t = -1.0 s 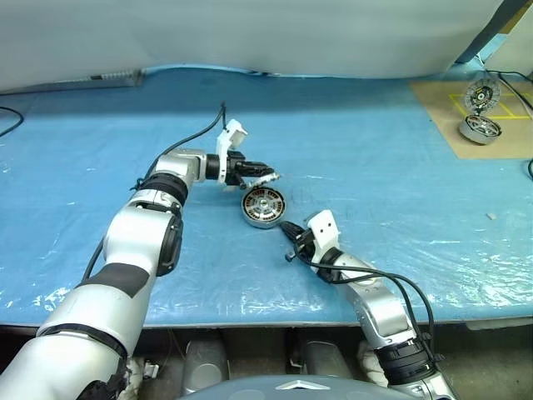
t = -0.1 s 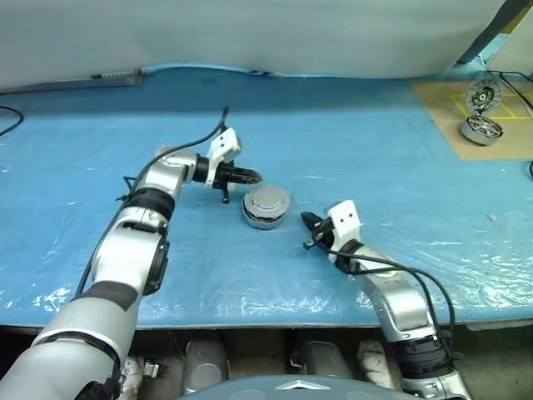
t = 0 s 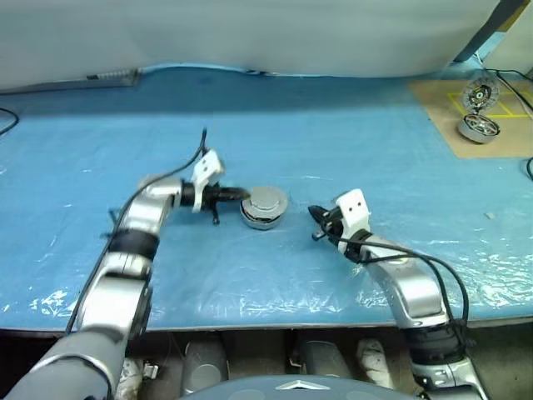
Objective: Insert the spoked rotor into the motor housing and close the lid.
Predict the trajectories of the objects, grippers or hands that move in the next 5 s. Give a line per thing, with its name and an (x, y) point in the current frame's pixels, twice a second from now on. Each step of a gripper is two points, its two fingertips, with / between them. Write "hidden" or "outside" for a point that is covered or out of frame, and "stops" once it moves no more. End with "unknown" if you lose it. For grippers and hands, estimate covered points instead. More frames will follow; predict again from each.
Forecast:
round metal motor housing: (263, 208) (262, 208) (262, 208) (260, 208) (257, 207) (254, 206) (252, 205) (254, 206) stops
round silver motor lid: (266, 202) (264, 202) (263, 202) (260, 201) (257, 201) (254, 201) (252, 200) (254, 201) stops
left gripper: (251, 195)/(247, 193) (241, 201)/(238, 201) (231, 208)/(228, 208) (226, 213)/(223, 213) (226, 215)/(223, 215) (226, 217)/(224, 217) (227, 217)/(224, 217) (225, 212)/(223, 212) (228, 203)/(225, 204) (236, 196)/(232, 197) (242, 195)/(238, 197)
right gripper: (308, 208)/(311, 206) (284, 210)/(294, 198) (260, 211)/(277, 191) (249, 212)/(267, 189) (249, 208)/(266, 188) (243, 206)/(260, 190) (240, 206)/(258, 193) (242, 207)/(260, 195) (243, 207)/(260, 195) (242, 207)/(259, 196) (249, 210)/(268, 196)

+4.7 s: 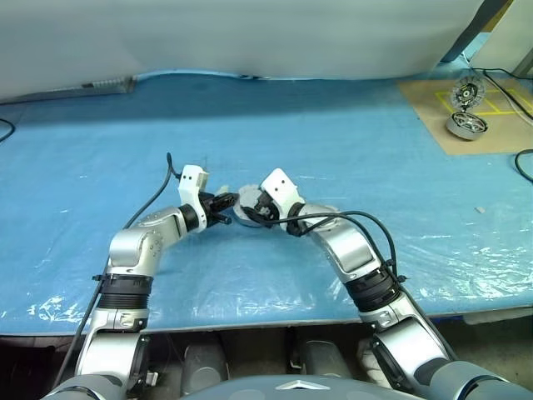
round metal motor housing: (253, 207) (258, 208) (262, 208) (262, 208) (263, 209) (265, 203) (267, 183) (258, 168) (241, 173) (232, 175) (236, 175)
round silver motor lid: (253, 202) (259, 202) (263, 202) (263, 202) (263, 203) (265, 198) (267, 178) (258, 162) (241, 167) (232, 170) (236, 171)
left gripper: (239, 195)/(235, 197) (245, 195)/(241, 197) (249, 194)/(245, 197) (250, 193)/(246, 197) (249, 195)/(246, 199) (252, 186)/(248, 191) (251, 169)/(245, 183) (240, 162)/(237, 187) (236, 156)/(235, 183) (231, 161)/(229, 183) (239, 163)/(235, 182)
right gripper: (242, 208)/(259, 196) (253, 211)/(275, 196) (269, 209)/(292, 205) (260, 202)/(272, 212) (268, 204)/(275, 215) (275, 200)/(279, 212) (278, 181)/(281, 193) (270, 167)/(273, 180) (254, 172)/(258, 185) (261, 183)/(276, 187) (269, 200)/(297, 187)

